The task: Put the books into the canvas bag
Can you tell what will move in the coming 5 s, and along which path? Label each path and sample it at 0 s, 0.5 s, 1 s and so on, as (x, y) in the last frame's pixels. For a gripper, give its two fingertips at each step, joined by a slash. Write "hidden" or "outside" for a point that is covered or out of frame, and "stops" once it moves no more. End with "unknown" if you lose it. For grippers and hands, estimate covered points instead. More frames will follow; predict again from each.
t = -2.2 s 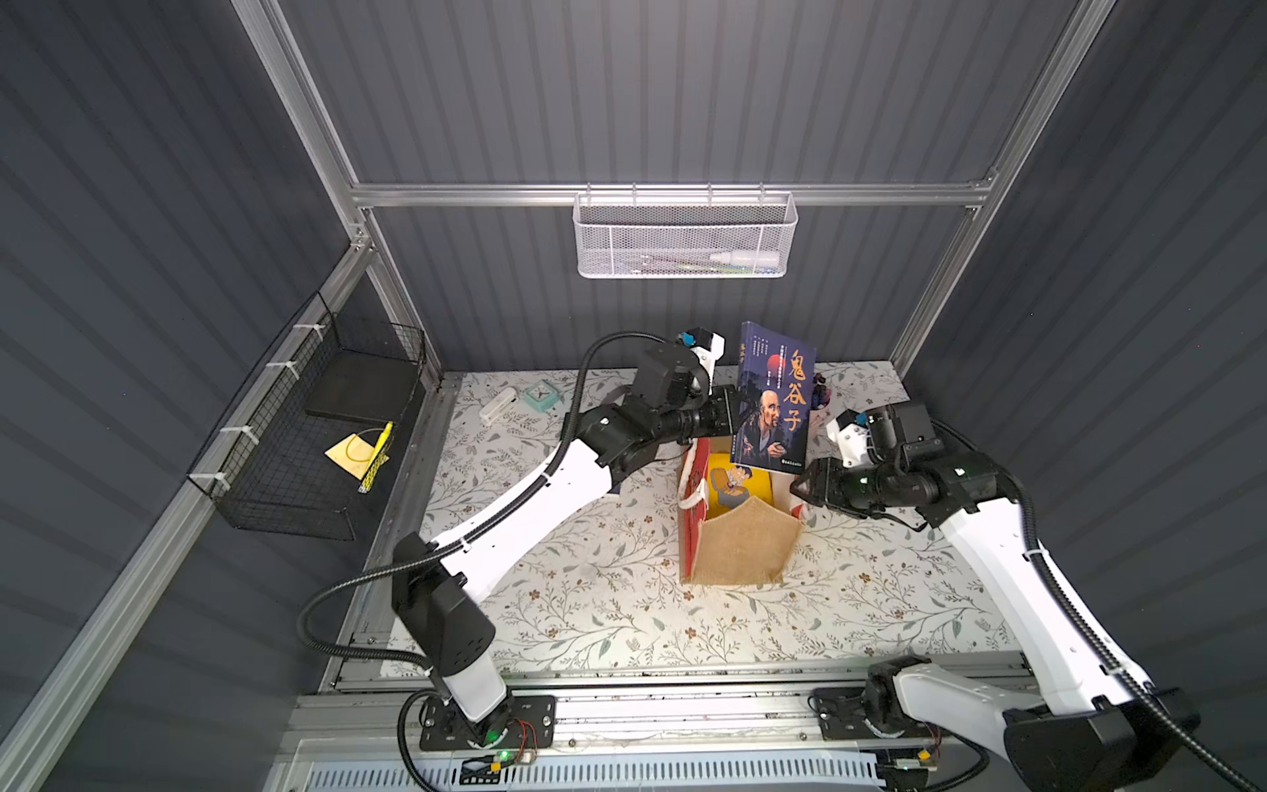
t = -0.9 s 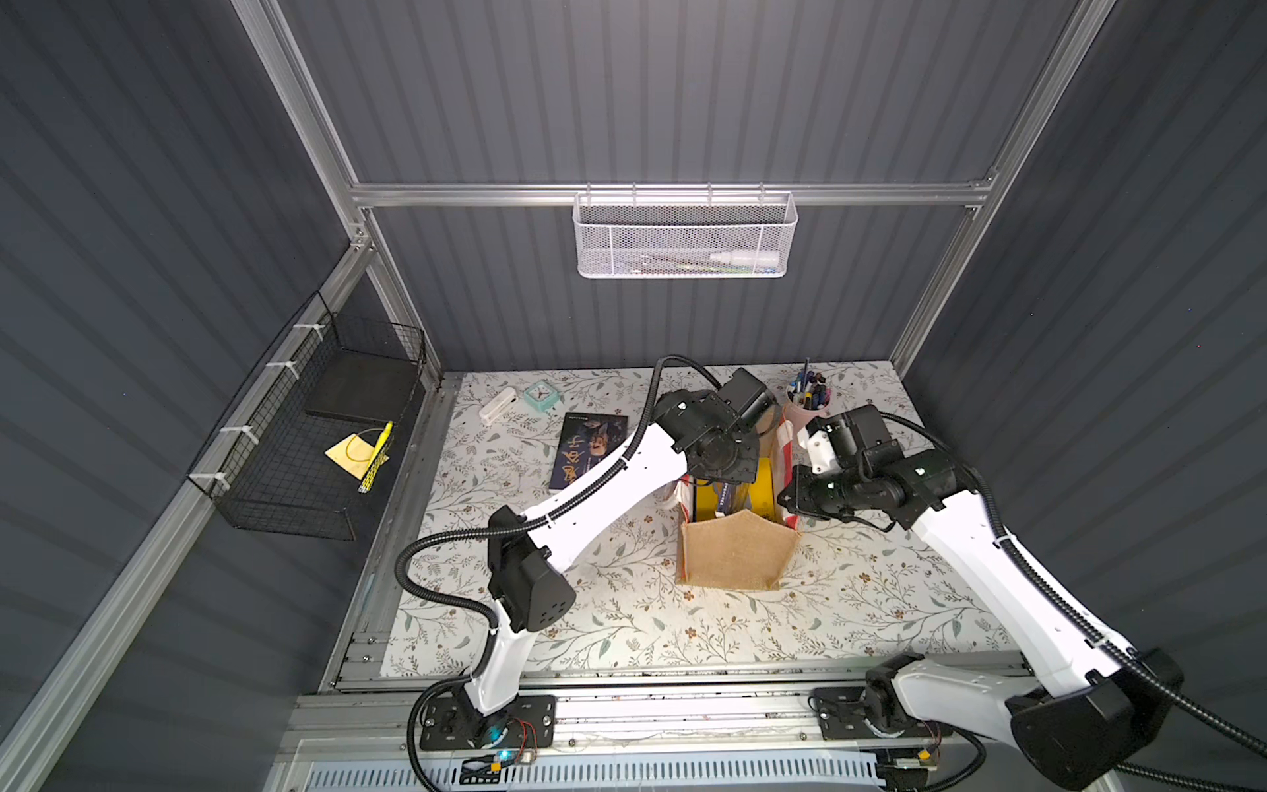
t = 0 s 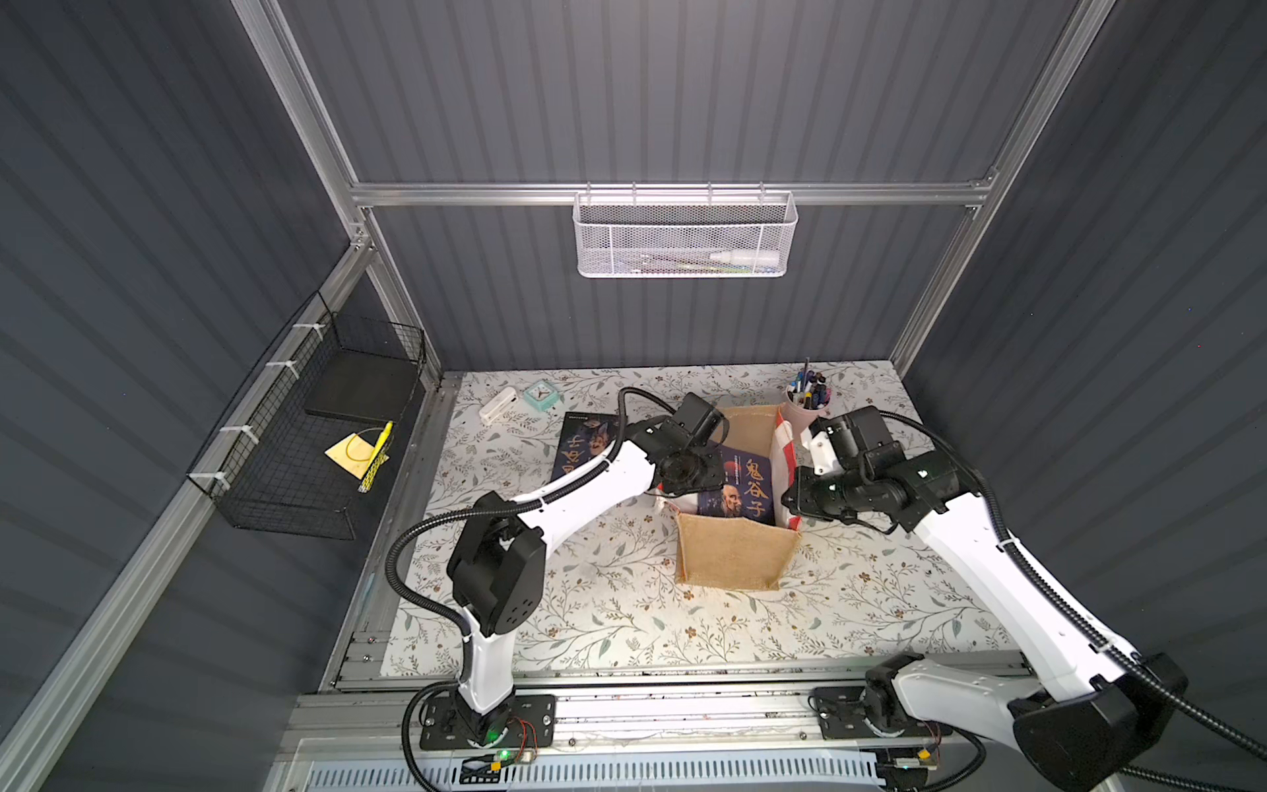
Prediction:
dark blue book: (588, 453) (588, 453) (588, 453) (588, 453) (589, 456) (591, 476) (558, 523) (542, 543) stops
left gripper: (717, 479)/(713, 487) (726, 422)/(726, 404) (647, 411)/(644, 387) (604, 419)/(597, 408) (602, 426)/(593, 423) (617, 439)/(608, 436) (600, 503)/(604, 494) (582, 539)/(583, 520) (564, 556)/(560, 537) (556, 566)/(550, 550) (555, 568)/(547, 552)
right gripper: (782, 495)/(786, 503) (786, 491)/(790, 499) (735, 460)/(744, 484) (651, 466)/(662, 491) (622, 477)/(633, 500) (633, 478)/(643, 499) (647, 468)/(657, 490) (602, 479)/(614, 499) (554, 494)/(568, 514) stops

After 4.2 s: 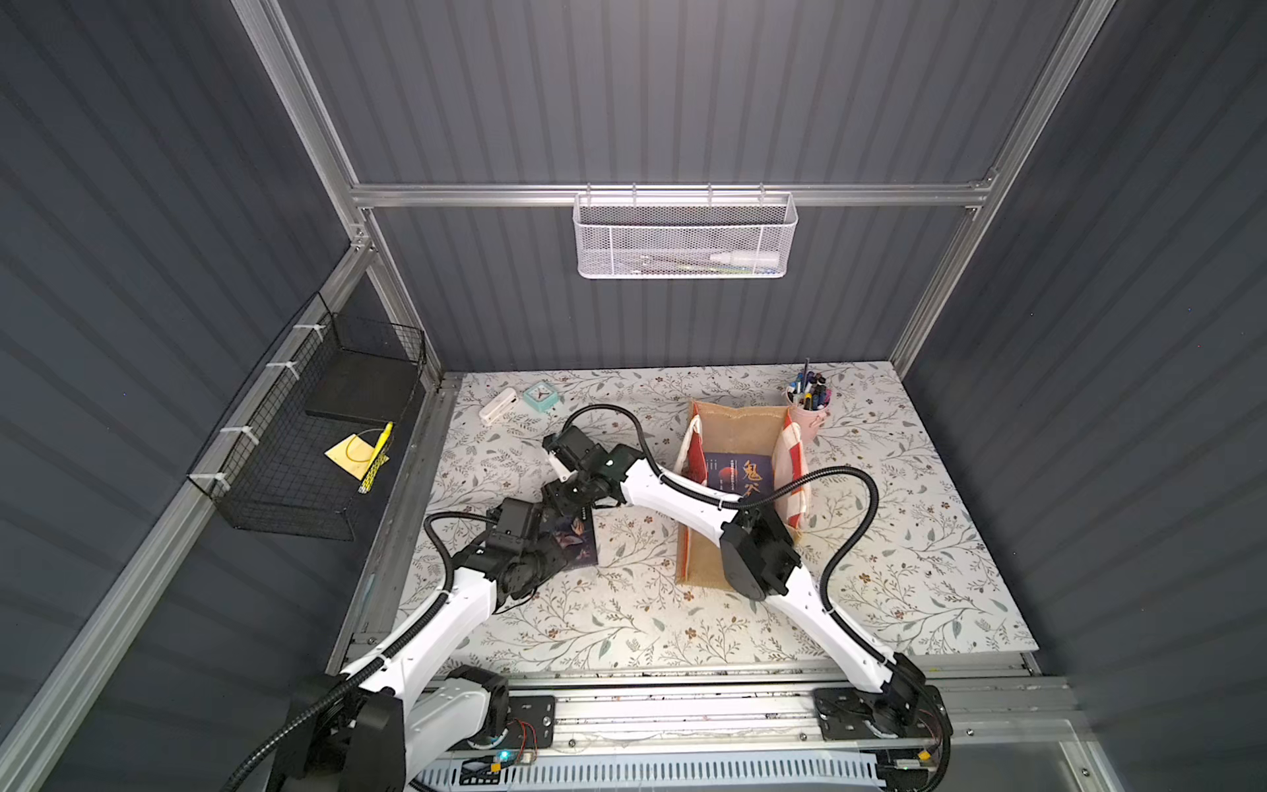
dark blue book: (544, 537) (544, 536) (543, 535) (544, 537) (563, 528) (596, 520) (598, 512) (584, 479) (572, 432) (671, 380) (713, 382)
left gripper: (556, 564)/(552, 548) (556, 567)/(549, 551) (555, 569)/(546, 553) (547, 566)/(541, 551) (552, 536)/(547, 528) (573, 525)/(569, 530) (578, 516)/(576, 524) (565, 488)/(563, 494) (558, 451)/(554, 457) (651, 400)/(649, 406) (693, 405)/(692, 405)
right gripper: (544, 497)/(558, 517) (548, 492)/(563, 510) (552, 488)/(568, 503) (559, 498)/(574, 512) (590, 522)/(603, 534) (624, 520)/(632, 531) (631, 519)/(639, 531) (616, 489)/(627, 509) (649, 449)/(673, 477) (796, 451)/(806, 475) (796, 471)/(804, 489)

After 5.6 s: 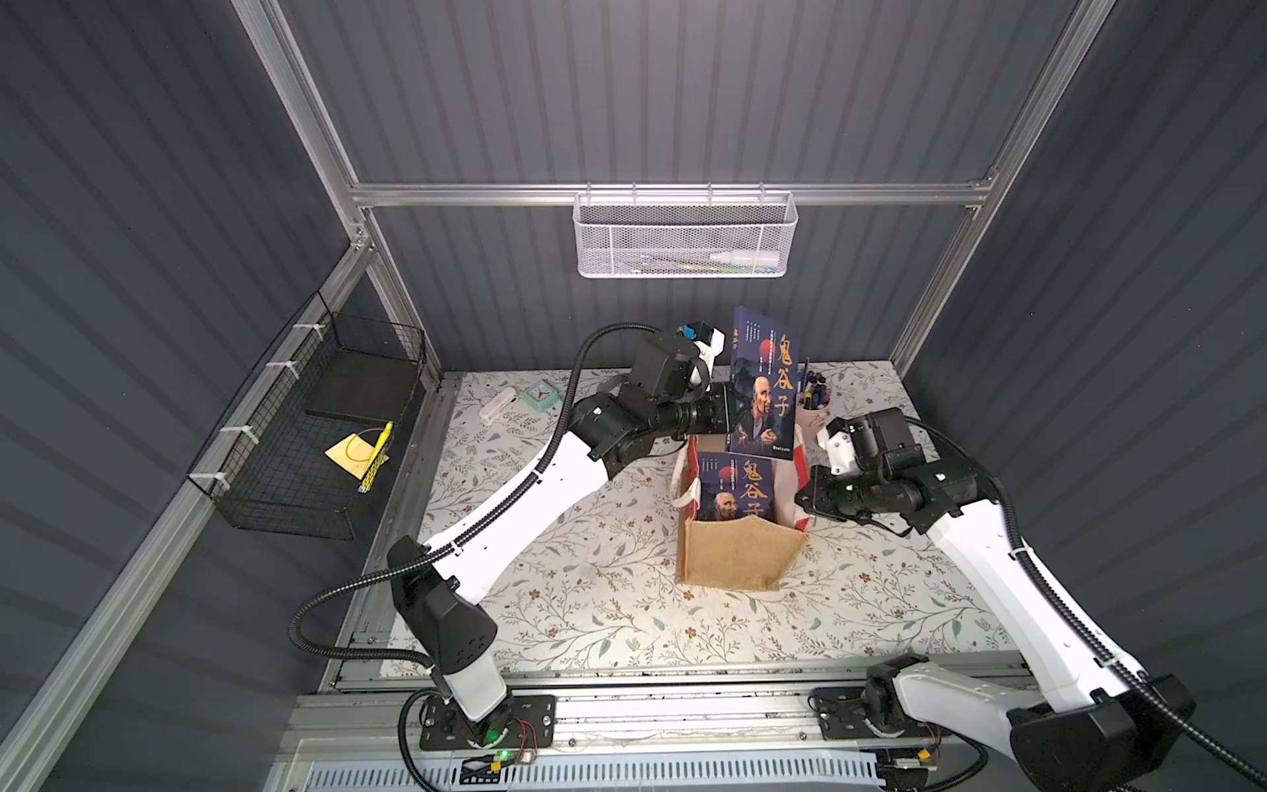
dark blue book: (764, 384) (746, 434) (727, 468) (732, 491) (745, 482) (738, 485) (738, 485) (694, 470) (641, 459) stops
tan canvas bag: (740, 499) (742, 500) (742, 501) (742, 501) (740, 499) (740, 501) (739, 499) (692, 483) (647, 469) stops
left gripper: (742, 412)/(742, 404) (730, 451)/(725, 445) (731, 482)/(723, 479) (738, 493)/(729, 493) (731, 480)/(726, 482) (734, 443)/(733, 425) (702, 473)/(697, 468) (640, 460)/(634, 458) (606, 432)/(606, 402) (568, 477)/(568, 447) (533, 517)/(529, 487)
right gripper: (796, 495)/(802, 505) (799, 494)/(803, 503) (799, 493)/(803, 503) (796, 493)/(800, 503) (795, 491)/(799, 501) (792, 493)/(796, 501) (783, 491)/(789, 499) (730, 465)/(736, 475) (705, 432)/(715, 459) (812, 477)/(812, 501) (812, 509)/(808, 535)

